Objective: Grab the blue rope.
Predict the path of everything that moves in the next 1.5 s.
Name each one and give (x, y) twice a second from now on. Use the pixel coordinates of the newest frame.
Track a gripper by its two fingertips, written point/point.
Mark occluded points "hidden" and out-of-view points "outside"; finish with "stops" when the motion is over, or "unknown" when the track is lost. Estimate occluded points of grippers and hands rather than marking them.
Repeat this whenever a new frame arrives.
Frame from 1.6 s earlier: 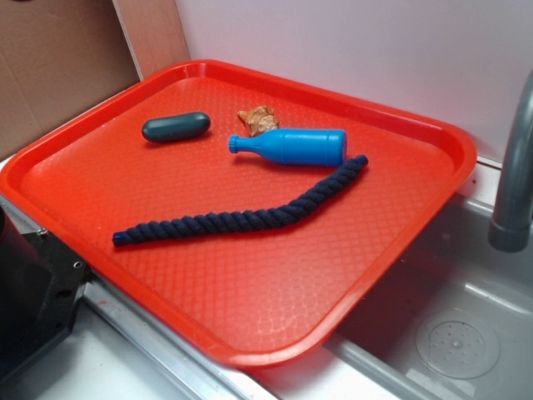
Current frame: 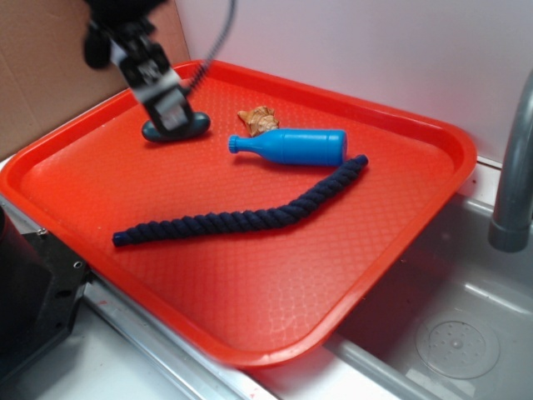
dark blue rope: (250, 220) (250, 220) (249, 217) (249, 209)
robot's right gripper: (161, 91)/(185, 119) (234, 166)/(252, 202) (262, 205)/(274, 241) (270, 209)/(277, 227)

